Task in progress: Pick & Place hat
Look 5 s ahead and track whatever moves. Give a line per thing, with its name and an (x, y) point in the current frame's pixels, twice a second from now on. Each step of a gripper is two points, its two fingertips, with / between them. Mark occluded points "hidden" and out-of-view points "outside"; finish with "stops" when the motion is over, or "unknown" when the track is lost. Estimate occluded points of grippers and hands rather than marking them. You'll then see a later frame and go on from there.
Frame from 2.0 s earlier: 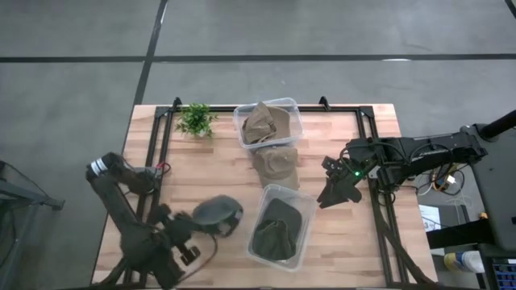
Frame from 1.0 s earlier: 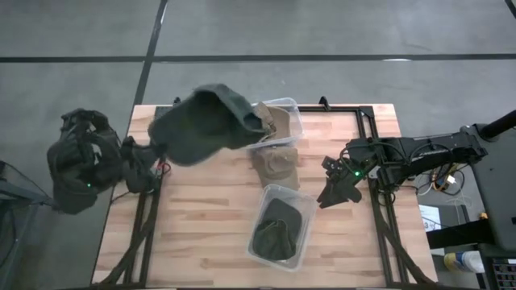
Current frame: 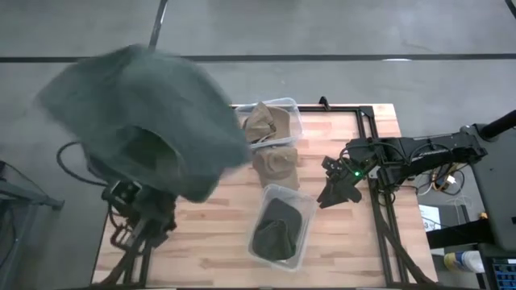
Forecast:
dark green baseball cap: (147, 121) (214, 129) (266, 154) (273, 193) (277, 210) (279, 217) (281, 225) (278, 231) (274, 236) stops
robot's left gripper: (158, 179)/(158, 179) (178, 166)/(178, 167) (245, 186)/(245, 186) (246, 218)/(246, 218) (258, 237)/(258, 236) (268, 246)/(268, 246) (266, 251)/(266, 251) (267, 253)/(267, 251) (266, 281)/(262, 277) (270, 253)/(275, 268) (253, 243)/(257, 263)

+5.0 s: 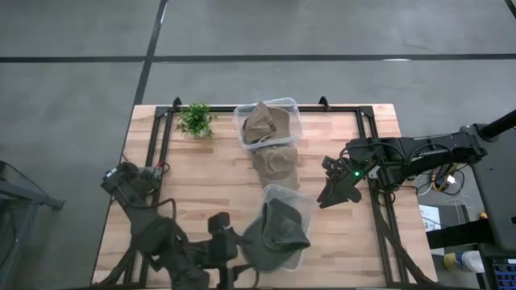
dark green baseball cap: (274, 236) (274, 236) (274, 236) (274, 236) (276, 235) (284, 229) (286, 233) (285, 234) (282, 234) (278, 231) (276, 230)
robot's left gripper: (253, 243)/(257, 263) (256, 284)/outside (261, 270)/(259, 288) (264, 258)/(262, 275) (267, 258)/(265, 272) (277, 250)/(276, 251) (272, 263)/(271, 267) (273, 256)/(271, 261) (271, 256)/(270, 258) (275, 242)/(275, 243) (252, 198)/(257, 205)

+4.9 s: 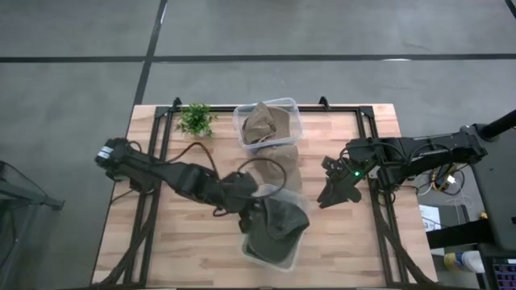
dark green baseball cap: (276, 230) (276, 230) (266, 228) (245, 219) (213, 203) stops
clear plastic bin: (276, 228) (276, 228) (266, 226) (245, 216) (214, 200) (212, 203) stops
folded dark olive cap: (272, 232) (272, 232) (264, 229) (242, 220) (210, 205) (211, 208) stops
robot's left gripper: (259, 205)/(262, 211) (244, 206)/(255, 211) (246, 213)/(252, 215) (221, 204)/(222, 204) (190, 192)/(192, 192) (183, 193)/(192, 195) (215, 182)/(223, 182) (235, 163)/(237, 170) (224, 159)/(225, 169) (213, 149)/(213, 160) (198, 138)/(197, 151)
robot's right gripper: (320, 208)/(318, 203) (320, 208)/(318, 203) (320, 208)/(318, 203) (320, 208)/(318, 203) (320, 208)/(318, 203) (320, 208)/(318, 203) (320, 208)/(318, 203) (320, 208)/(318, 203) (294, 194)/(298, 196) (279, 200)/(284, 201) (277, 204)/(281, 209)

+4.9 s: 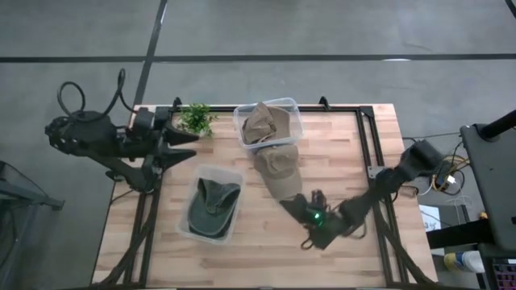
tan baseball cap: (279, 170) (279, 170) (281, 177) (283, 181) (285, 184) (285, 179) (286, 172) (285, 175) (276, 157) (269, 126) (265, 97)
robot's left gripper: (200, 139)/(198, 152) (197, 136)/(195, 151) (199, 137)/(197, 152) (198, 135)/(197, 152) (198, 134)/(197, 151) (201, 136)/(199, 153) (209, 141)/(207, 159) (205, 136)/(203, 155) (196, 127)/(194, 145) (194, 126)/(192, 139) (205, 140)/(201, 137)
robot's right gripper: (280, 200)/(284, 205) (275, 205)/(280, 208) (282, 191)/(289, 194) (276, 206)/(282, 209) (278, 217)/(286, 220) (278, 208)/(283, 209) (279, 192)/(283, 193) (276, 205)/(276, 205) (282, 196)/(282, 196) (288, 163)/(289, 163) (305, 105)/(305, 105)

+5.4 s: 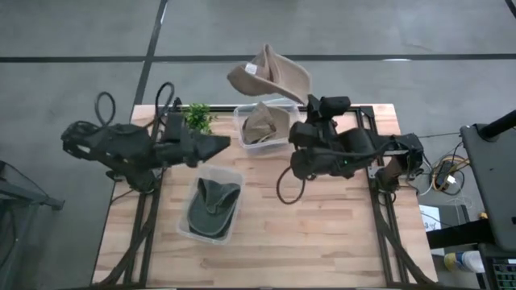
tan baseball cap: (271, 77) (261, 110) (260, 118) (253, 107) (237, 91) (233, 83) (234, 80) (229, 77) (229, 77) (240, 84) (272, 61)
robot's left gripper: (229, 143)/(230, 139) (252, 131)/(247, 118) (264, 144)/(263, 132) (266, 145)/(266, 144) (250, 121)/(250, 121) (252, 118)/(252, 118) (253, 111)/(253, 111) (253, 111)/(253, 111) (247, 110)/(247, 110) (258, 122)/(258, 122) (254, 124)/(253, 128)
robot's right gripper: (309, 95)/(309, 95) (296, 117)/(296, 117) (293, 132)/(293, 132) (294, 131)/(295, 130) (313, 121)/(319, 114) (330, 108)/(333, 104) (297, 102)/(300, 95) (277, 98)/(282, 87) (281, 96)/(285, 84) (278, 93)/(281, 86) (301, 72)/(301, 72)

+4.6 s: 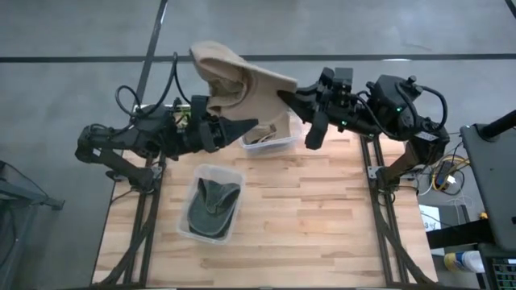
tan baseball cap: (240, 84) (281, 56) (269, 78) (262, 97) (263, 112) (266, 122) stops
robot's left gripper: (258, 121)/(258, 122) (249, 129)/(249, 134) (227, 145)/(222, 152) (182, 109)/(174, 118) (172, 95)/(165, 104) (167, 88)/(162, 97) (158, 85)/(153, 94) (153, 81)/(148, 92) (168, 91)/(169, 98) (187, 98)/(187, 98) (216, 131)/(216, 131)
robot's right gripper: (279, 90)/(280, 89) (312, 67)/(312, 66) (304, 80)/(304, 80) (286, 89)/(286, 89) (280, 106)/(280, 106) (283, 123)/(287, 125) (290, 109)/(297, 111) (275, 114)/(277, 112) (252, 122)/(252, 122) (279, 150)/(279, 150) (316, 171)/(316, 171)

